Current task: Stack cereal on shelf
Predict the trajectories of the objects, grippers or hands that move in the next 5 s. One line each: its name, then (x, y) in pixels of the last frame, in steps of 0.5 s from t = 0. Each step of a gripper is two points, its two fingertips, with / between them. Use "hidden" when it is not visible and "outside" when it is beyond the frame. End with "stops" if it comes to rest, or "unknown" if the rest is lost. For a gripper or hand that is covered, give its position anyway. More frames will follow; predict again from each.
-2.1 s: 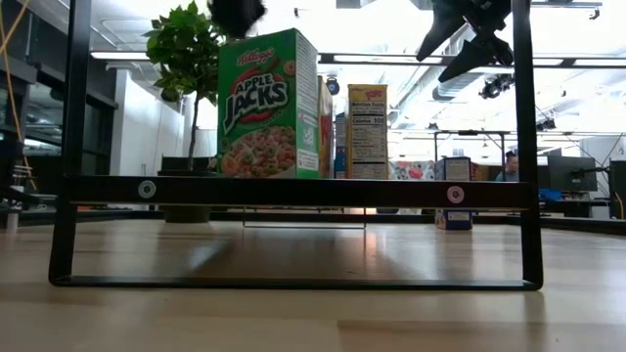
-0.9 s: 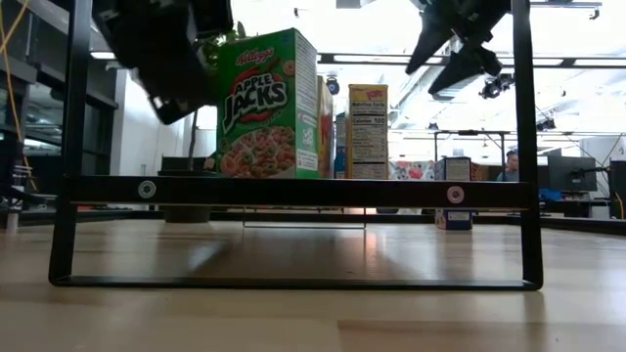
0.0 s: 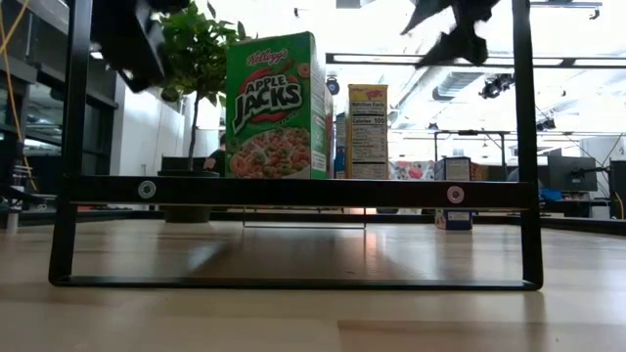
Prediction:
green Apple Jacks cereal box: (276, 110) (276, 110) (276, 110) (276, 110) (282, 110) (287, 110) (287, 110) (287, 110) (286, 106) stops
robot's left gripper: (161, 76)/(161, 76) (183, 27)/(183, 27) (172, 48)/(172, 48) (172, 45)/(172, 45) (174, 47)/(174, 47) (175, 46)/(175, 46) (176, 43)/(176, 43) (238, 81)/(238, 81) (246, 74)/(246, 74) (234, 87)/(234, 87) (240, 135)/(240, 135)
robot's right gripper: (402, 38)/(415, 68) outside outside (259, 8)/(260, 9) (316, 70)/(316, 70) (341, 79)/(341, 79) (326, 46)/(326, 46) (322, 55)/(322, 55) (332, 75)/(332, 75) (369, 60)/(369, 60) (425, 22)/(425, 22)

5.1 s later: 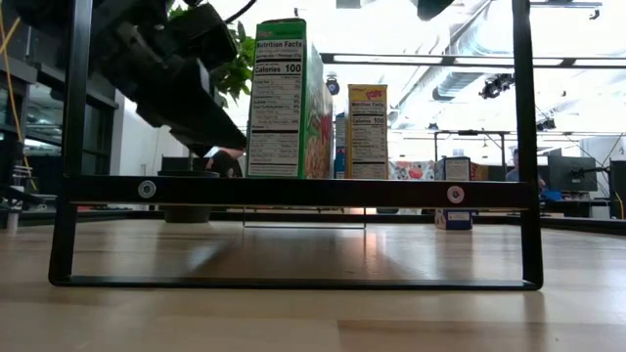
green Apple Jacks cereal box: (289, 105) (311, 105) (326, 105) (340, 105) (356, 104) (379, 102) stops
robot's left gripper: (241, 142)/(241, 142) (259, 172)/(259, 172) (291, 184)/(291, 184) (293, 175)/(293, 175) (314, 160)/(314, 160) (325, 163)/(325, 163) (257, 7)/(257, 7) outside outside outside outside
robot's right gripper: (425, 22)/(425, 22) (423, 23)/(423, 23) (419, 20)/(419, 20) (411, 60)/(411, 60) (416, 71)/(416, 71) (433, 67)/(433, 67) (556, 7)/(558, 11) outside outside outside outside

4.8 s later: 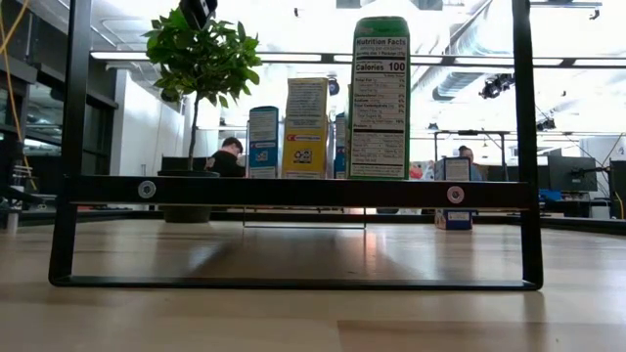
green Apple Jacks cereal box: hidden hidden hidden hidden (276, 16) (307, 53) (316, 70) (295, 104) (290, 112) stops
robot's right gripper: outside outside outside outside outside (309, 14)/(339, 31) (312, 33)/(349, 50) (303, 28)/(352, 51) outside outside (399, 39)/(399, 39)

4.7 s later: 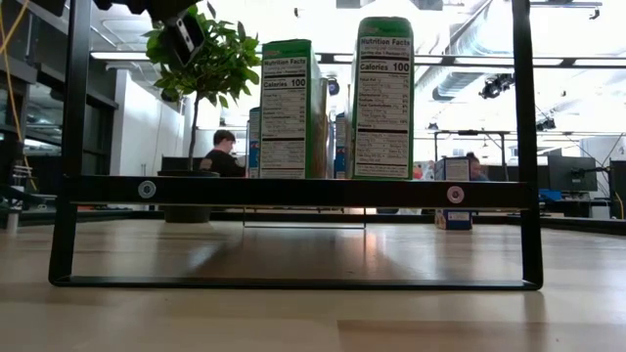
green Apple Jacks cereal box: (380, 102) (370, 108) (359, 115) (355, 118) (356, 120) (356, 121) (360, 121) stops
green Apple Jacks cereal box: (290, 112) (290, 112) (290, 112) (290, 112) (290, 112) (290, 113) (298, 116) stops
robot's left gripper: outside outside (218, 9)/(218, 9) (225, 27)/(225, 27) outside (278, 31)/(278, 31) (297, 67)/(297, 67) (288, 37)/(288, 37) (239, 80)/(239, 80) (261, 122)/(261, 122) (273, 133)/(273, 133)
robot's right gripper: outside (384, 48)/(384, 48) (376, 76)/(376, 77) (370, 74)/(370, 74) (393, 38)/(393, 38) (396, 41)/(396, 41) (396, 43)/(396, 43) (417, 87)/(417, 87) (409, 104)/(409, 104) (387, 112)/(387, 112) (382, 109)/(382, 109)

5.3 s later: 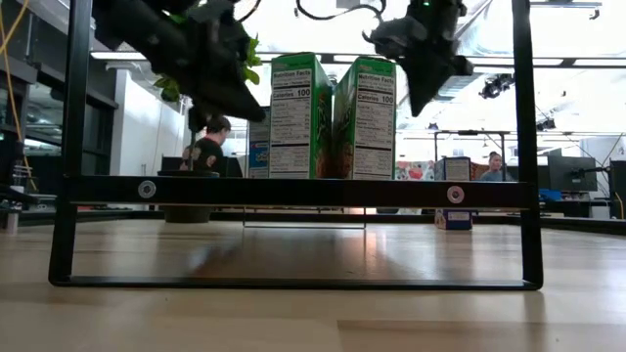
blue Frosted Flakes cereal box: (454, 194) (454, 194) (454, 194) (454, 194) (454, 194) (454, 194) (454, 194) (454, 194) (457, 194) (481, 147) (540, 2)
robot's left gripper: (264, 117)/(264, 117) outside (236, 10)/(236, 10) (260, 95)/(260, 95) (280, 99)/(280, 99) (244, 31)/(244, 31) (233, 21)/(233, 21) (232, 19)/(232, 19) (232, 19)/(232, 19) (234, 21)/(234, 21) (235, 25)/(235, 25)
robot's right gripper: (413, 116)/(413, 116) (449, 85)/(449, 85) (456, 95)/(456, 95) (453, 96)/(453, 96) (453, 96)/(453, 96) (422, 96)/(442, 106) (426, 150)/(464, 151) (430, 184)/(470, 179) (439, 189)/(465, 186) (461, 149)/(476, 149) outside

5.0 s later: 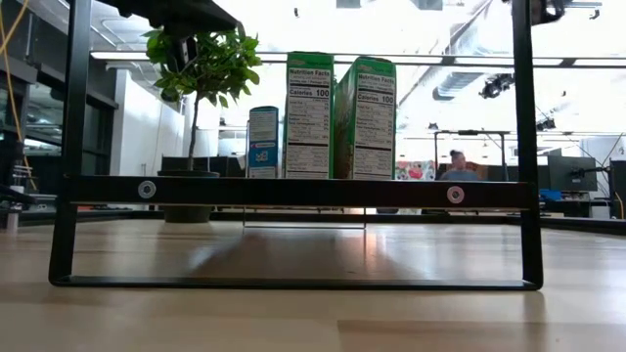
blue Frosted Flakes cereal box: (540, 2) hidden (411, 2) (416, 33) (422, 65) (426, 90) (421, 89) (416, 88) stops
robot's left gripper: (235, 25)/(235, 25) (238, 32)/(238, 32) (237, 31)/(237, 31) (238, 32)/(238, 32) (238, 32)/(238, 32) (238, 32)/(238, 32) (238, 32)/(238, 32) (238, 32)/(238, 32) (238, 32)/(238, 32) (246, 8)/(246, 2) outside
robot's right gripper: outside outside outside (405, 19)/(437, 39) (403, 81)/(439, 94) (394, 95)/(430, 107) (377, 88)/(436, 110) (372, 39)/(430, 70) outside/(414, 2) outside/(435, 19) (478, 57)/(504, 64)

